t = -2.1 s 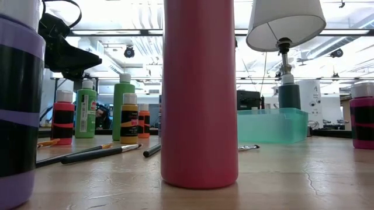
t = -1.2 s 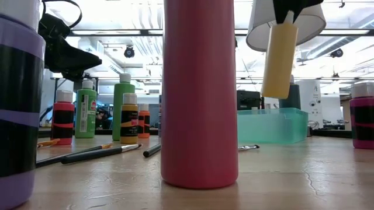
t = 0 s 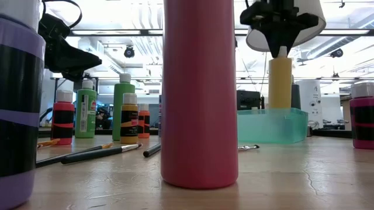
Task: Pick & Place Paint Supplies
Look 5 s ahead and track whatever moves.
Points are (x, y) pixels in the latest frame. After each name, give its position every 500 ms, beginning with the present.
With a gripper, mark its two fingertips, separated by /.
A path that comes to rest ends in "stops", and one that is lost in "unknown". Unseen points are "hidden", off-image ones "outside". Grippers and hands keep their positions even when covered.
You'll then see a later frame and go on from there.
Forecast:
plain yellow paint bottle: (280, 85) (285, 95) (290, 105) stops
robot's right gripper: (276, 59)/(283, 59) (281, 76)/(288, 77) (287, 80)/(294, 81) (284, 82)/(292, 83) (280, 79)/(294, 81) (265, 49)/(278, 54) (259, 13)/(266, 20) outside outside outside outside

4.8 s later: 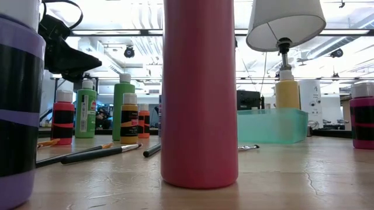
large red paint bottle: (199, 82) (199, 82) (199, 82) (199, 82) (199, 82) (199, 82) (201, 81) (204, 79) (217, 63) (245, 25) (242, 6)
robot's left gripper: (99, 69)/(97, 66) (99, 70)/(96, 67) (99, 70)/(96, 68) (99, 71)/(96, 68) (99, 71)/(96, 68) (99, 71)/(96, 68) (99, 71)/(96, 68) (99, 71)/(96, 68) (102, 20)/(99, 16) outside (103, 28)/(101, 24)
robot's right gripper: outside outside outside outside outside outside/(201, 2) outside/(200, 3) outside outside outside outside

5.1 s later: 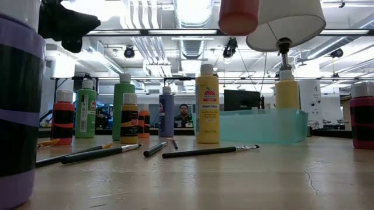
large red paint bottle: (240, 3) (271, 12) (285, 45) (276, 58) (274, 61) (276, 71) (279, 87) (285, 101) (283, 104) stops
robot's right gripper: outside outside (280, 16)/(286, 20) (270, 30)/(276, 32) (270, 32)/(275, 34) (270, 44)/(276, 46) (273, 61)/(279, 63) (279, 74)/(285, 76) (276, 75)/(285, 78) (269, 54)/(282, 60) (254, 21)/(262, 31)

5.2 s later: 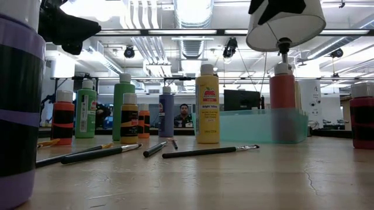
robot's right gripper: (250, 14)/(258, 24) outside/(232, 4) outside outside outside outside outside outside (326, 14)/(330, 23) (335, 40)/(339, 46) (330, 56)/(330, 63)

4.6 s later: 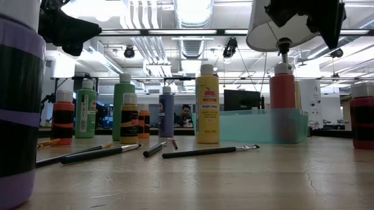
small magenta paint bottle with black tape: (365, 116) (365, 116) (365, 116) (365, 116) (365, 116) (365, 116) (367, 116) (324, 84) (271, 44) (247, 45) (242, 74)
robot's right gripper: (330, 41)/(333, 48) (331, 60)/(330, 66) (342, 72)/(339, 76) (350, 80)/(346, 84) (362, 86)/(356, 89) (361, 89)/(357, 92) (368, 92)/(364, 94) (360, 82)/(357, 85) (287, 15)/(288, 23) (244, 21)/(247, 27) (246, 61)/(249, 63)

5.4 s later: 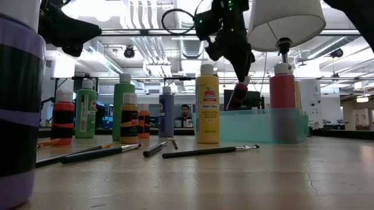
small magenta paint bottle with black tape: (238, 97) (247, 107) (270, 118) hidden hidden hidden hidden hidden hidden hidden hidden
robot's right gripper: (242, 82)/(244, 83) (250, 91)/(252, 93) (276, 100)/(276, 101) (286, 103)/(286, 104) (283, 104)/(283, 105) (282, 105)/(282, 106) (282, 105)/(283, 106) (263, 95)/(265, 97) (225, 55)/(229, 60) outside/(220, 5) outside

